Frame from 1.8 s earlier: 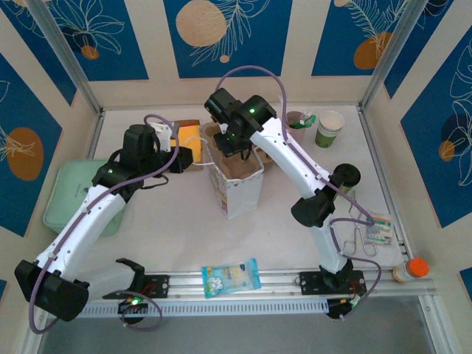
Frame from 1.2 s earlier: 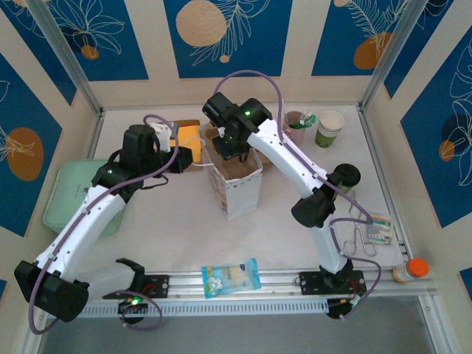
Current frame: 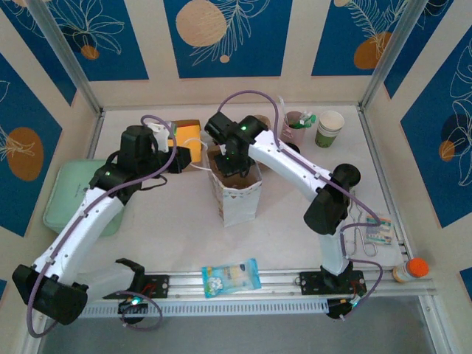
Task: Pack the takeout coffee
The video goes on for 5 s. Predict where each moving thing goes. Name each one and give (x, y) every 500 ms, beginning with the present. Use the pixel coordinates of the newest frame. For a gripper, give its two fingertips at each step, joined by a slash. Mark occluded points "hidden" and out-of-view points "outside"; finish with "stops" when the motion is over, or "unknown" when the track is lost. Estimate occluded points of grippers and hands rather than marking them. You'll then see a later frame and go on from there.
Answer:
brown pulp cup carrier: (232, 167) (232, 169) (232, 173) (232, 177) (231, 183) (230, 188) (230, 191) stops
robot's right gripper: (230, 172)/(235, 170) (229, 173)/(235, 171) (230, 180)/(235, 179) (230, 187)/(235, 186) (229, 192)/(234, 191) (228, 199)/(233, 198) (227, 203)/(233, 201) (221, 205)/(237, 201) (217, 203)/(238, 197) (212, 184)/(235, 177) (208, 158)/(233, 150)

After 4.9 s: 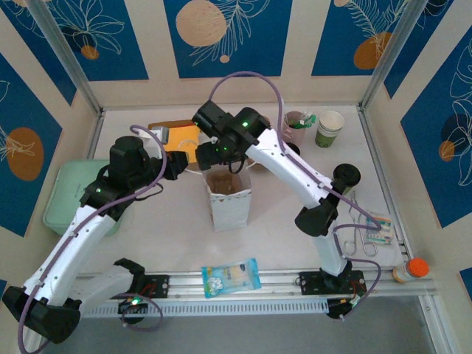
brown pulp cup carrier: (226, 193) (228, 192) (230, 190) (229, 187) (222, 180) (219, 176) (230, 192) (234, 198) stops
robot's left gripper: (186, 155)/(188, 155) (186, 155)/(188, 155) (186, 155)/(188, 155) (184, 154)/(187, 155) (182, 150)/(185, 151) (182, 149)/(185, 150) (183, 148)/(187, 149) (183, 148)/(187, 149) (181, 149)/(185, 150) (176, 148)/(188, 151) (174, 155)/(188, 157)
robot's right gripper: (207, 162)/(232, 155) (223, 148)/(247, 140) (239, 156)/(248, 154) (236, 150)/(237, 150) (236, 147)/(237, 147) (236, 146)/(237, 146) (246, 156)/(247, 156) (244, 160)/(249, 160) (238, 148)/(259, 144) (254, 142)/(286, 138) (303, 150)/(334, 154)

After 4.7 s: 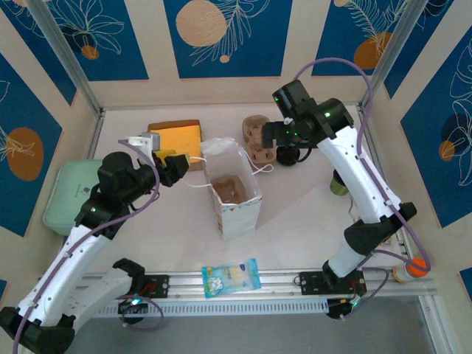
robot's right gripper: (272, 140)/(304, 138) (318, 156)/(348, 164) (338, 159)/(363, 175) (341, 161)/(364, 178) (337, 161)/(359, 178) (337, 165)/(359, 181) (338, 166)/(360, 182) (325, 161)/(349, 175) (329, 157)/(353, 172) (332, 163)/(356, 178) (331, 166)/(355, 181)

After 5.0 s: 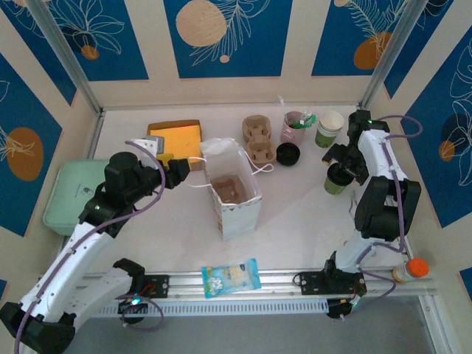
green coffee cup with black lid: (338, 178) (336, 178) (335, 177) (334, 176) (333, 176) (328, 176) (320, 171) (308, 149) (286, 137) (253, 142) (234, 158)
robot's right gripper: (331, 166)/(355, 181) (328, 171)/(351, 184) (327, 173)/(347, 184) (326, 173)/(346, 183) (324, 174)/(345, 184) (323, 174)/(343, 184) (313, 171)/(334, 179) (300, 142)/(324, 149) (275, 128)/(302, 131) (236, 136)/(263, 134) (218, 157)/(244, 152)

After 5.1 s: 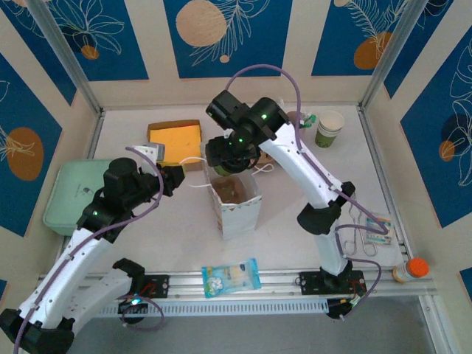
green coffee cup with black lid: (231, 161) (228, 167) (229, 167) (228, 170) (230, 172) (233, 178) (236, 184) (237, 188) (237, 192) stops
robot's left gripper: (179, 165)/(184, 166) (181, 165)/(182, 166) (181, 166)/(181, 166) (181, 165)/(181, 166) (179, 165)/(179, 165) (179, 165)/(180, 166) (179, 165)/(180, 165) (173, 150)/(186, 153) (205, 134)/(216, 138) (211, 136)/(219, 139) (208, 138)/(215, 141)
robot's right gripper: (217, 160)/(242, 154) (211, 166)/(236, 158) (216, 166)/(241, 159) (214, 169)/(239, 161) (224, 170)/(248, 162) (216, 178)/(240, 170) (227, 188)/(251, 180) (227, 193)/(250, 184) stops

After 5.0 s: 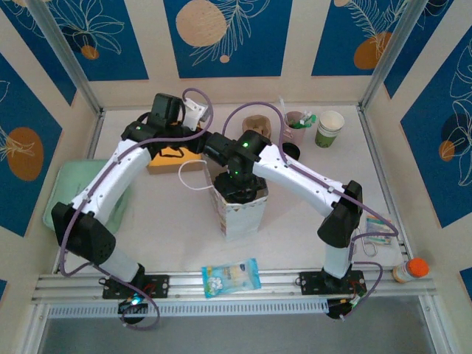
robot's left gripper: (208, 138)/(215, 141) (207, 139)/(215, 143) (205, 143)/(211, 146) (207, 146)/(209, 147) (208, 148)/(210, 149) (207, 148)/(208, 149) (205, 149)/(206, 150) stops
robot's right gripper: (229, 195)/(252, 187) (228, 193)/(252, 186) (228, 193)/(252, 186) (227, 198)/(251, 191) (225, 204)/(248, 197) (227, 208)/(250, 202) (225, 209)/(248, 202) (228, 210)/(251, 204) (230, 211)/(253, 204) stops

